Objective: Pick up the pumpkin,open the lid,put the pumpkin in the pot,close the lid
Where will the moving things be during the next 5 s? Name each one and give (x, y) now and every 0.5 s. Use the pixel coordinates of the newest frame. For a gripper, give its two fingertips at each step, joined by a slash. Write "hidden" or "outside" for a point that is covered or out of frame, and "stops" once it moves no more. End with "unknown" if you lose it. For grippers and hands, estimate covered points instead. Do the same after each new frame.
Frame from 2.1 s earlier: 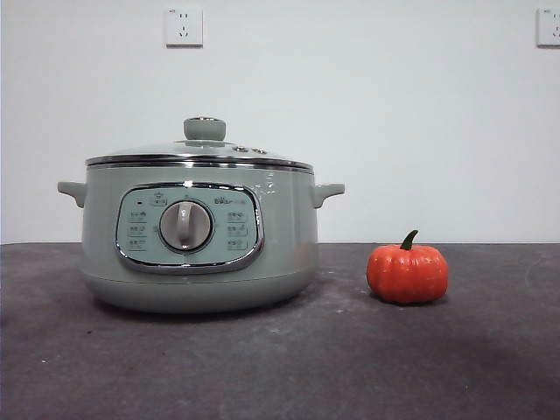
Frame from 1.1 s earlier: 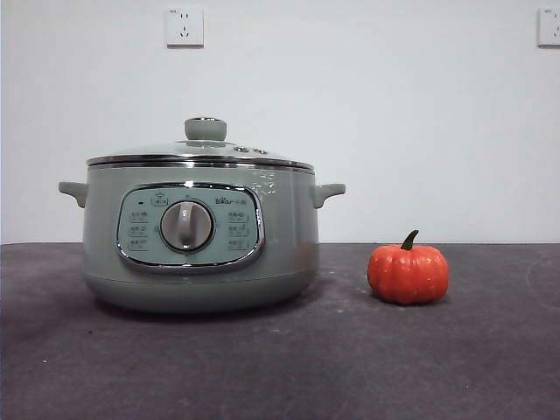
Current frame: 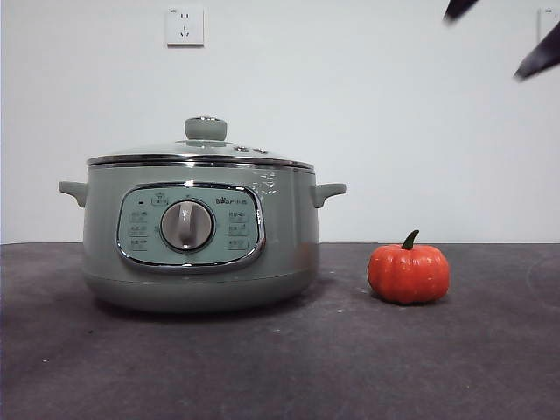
small orange pumpkin: (408, 272) (408, 272) (409, 272) (410, 258) (457, 79) (483, 24) (483, 24) (483, 24) (478, 23) (421, 27) (304, 50)
glass pot lid with green knob: (201, 150) (201, 150) (201, 150) (201, 150) (201, 150) (201, 150) (201, 150) (201, 150) (193, 126) (168, 60) hidden
left gripper: outside outside outside outside (50, 37)/(90, 0) (180, 106)/(233, 86) (186, 139)/(236, 129) (188, 138)/(225, 135) (178, 111)/(217, 107) (152, 33)/(195, 30) outside
right gripper: (447, 21)/(517, 77) (377, 210)/(444, 219) (371, 279)/(444, 276) (375, 266)/(445, 262) (417, 81)/(499, 91) (437, 17)/(528, 37) (436, 17)/(527, 37) (436, 17)/(527, 37) (432, 14)/(522, 35) (379, 16)/(461, 42) (248, 86)/(317, 107)

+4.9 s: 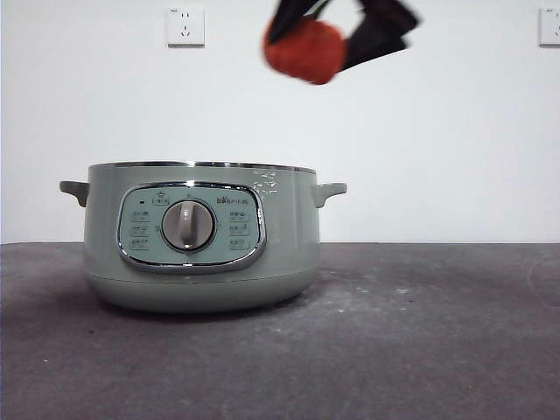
glass pot lid with green knob: hidden hidden hidden hidden (124, 13) (167, 72) (183, 116) (197, 139) (203, 149) stops
left gripper: outside outside outside outside outside (153, 40)/(195, 42) (170, 90)/(211, 92) (184, 118)/(224, 119) (190, 136)/(227, 134) (189, 138)/(226, 136) (179, 129)/(225, 121)
right gripper: (270, 41)/(339, 69) (194, 199)/(260, 201) (189, 235)/(261, 235) (192, 141)/(257, 142) outside outside outside outside outside outside outside

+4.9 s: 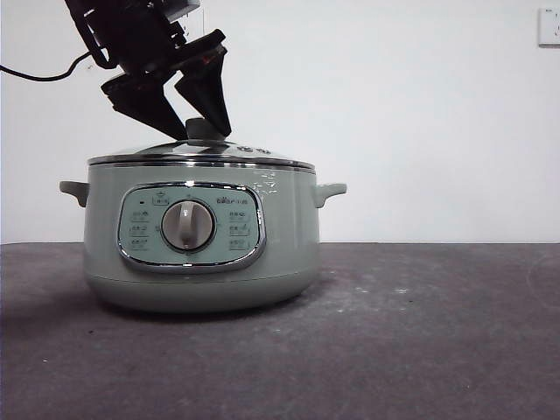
left gripper: (186, 140)/(229, 135) (149, 87)/(207, 67) outside outside outside outside outside outside outside outside outside

